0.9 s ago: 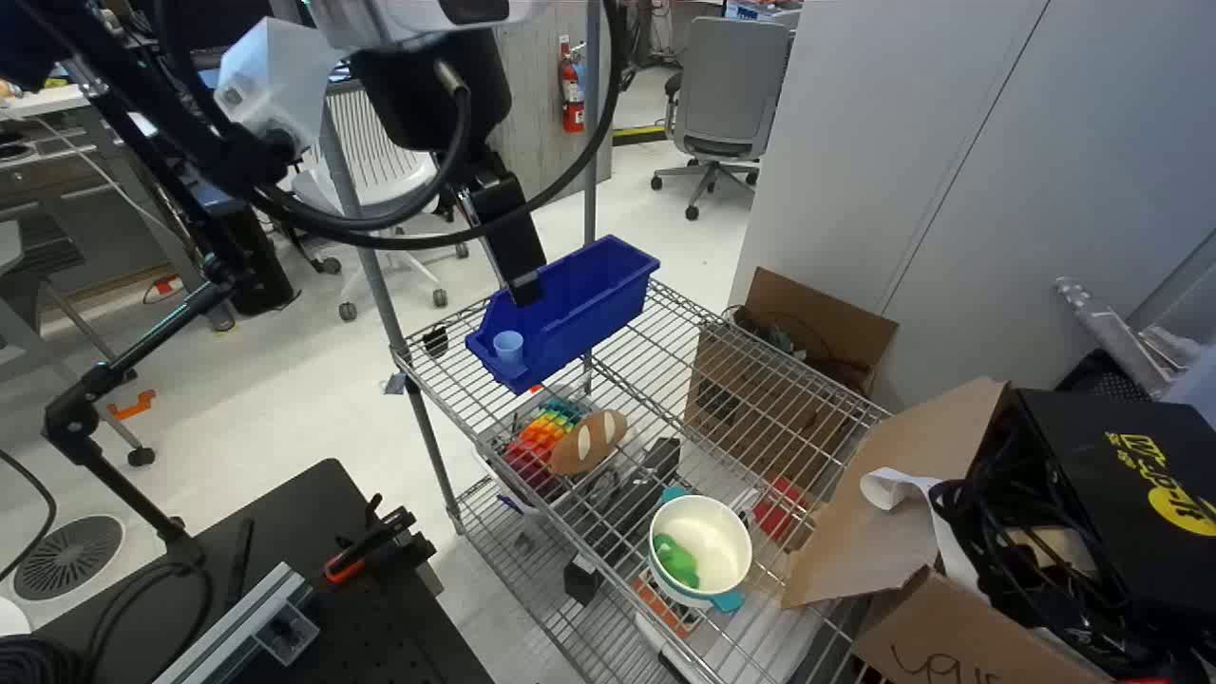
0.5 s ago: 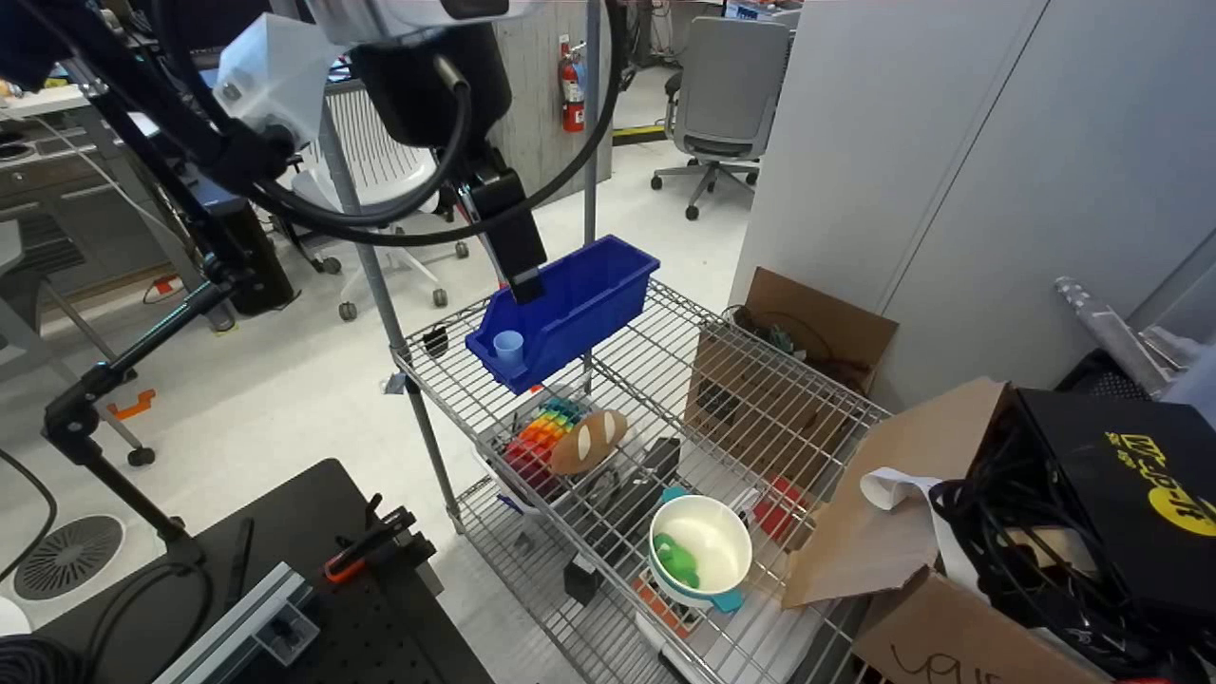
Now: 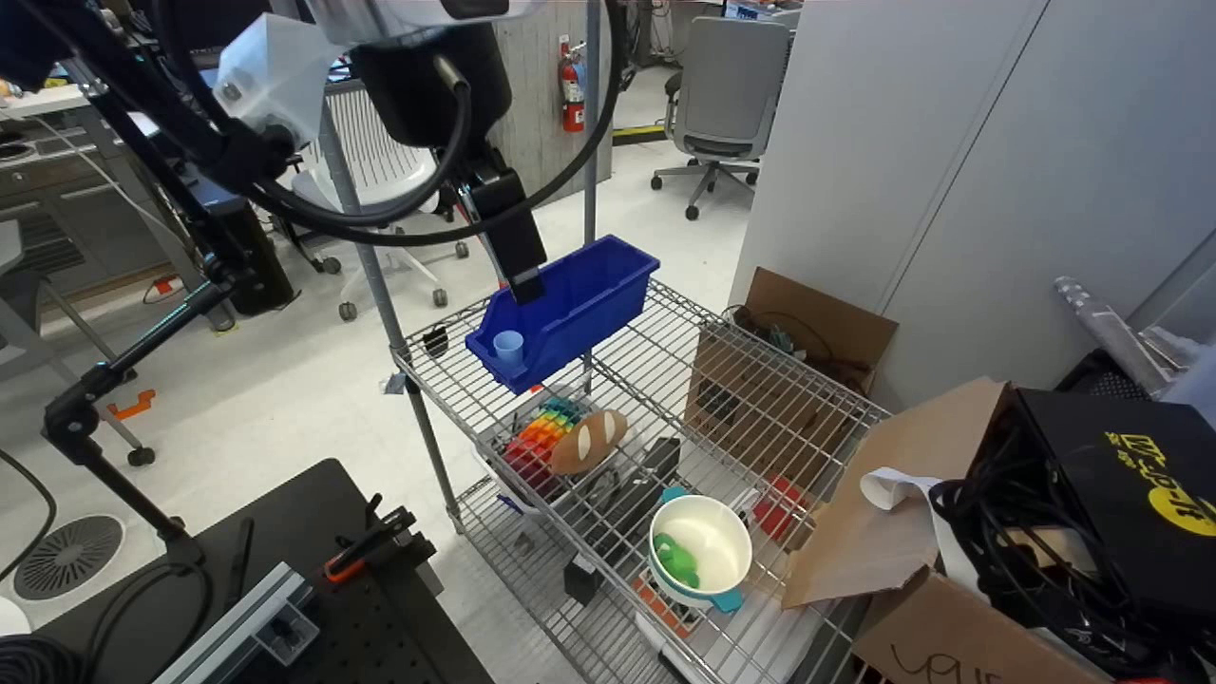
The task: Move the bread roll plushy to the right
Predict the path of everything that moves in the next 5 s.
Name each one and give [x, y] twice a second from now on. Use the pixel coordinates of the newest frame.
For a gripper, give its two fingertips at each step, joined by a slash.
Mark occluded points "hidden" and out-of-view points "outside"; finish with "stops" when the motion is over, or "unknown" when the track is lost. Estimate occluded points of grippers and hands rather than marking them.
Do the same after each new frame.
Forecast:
brown bread roll plushy: [587, 441] [587, 441] [587, 441] [587, 441] [588, 440] [590, 439] [629, 420] [687, 391] [724, 392] [741, 417] [759, 442]
gripper: [533, 296]/[495, 236] [553, 299]/[516, 243] [621, 340]/[586, 295] [628, 396]/[595, 360] [623, 433]/[591, 401] [615, 448]/[591, 426] [630, 420]/[624, 413] [707, 369]/[703, 363] [767, 408]/[764, 403] [785, 454]/[782, 445] [773, 458]/[767, 429]

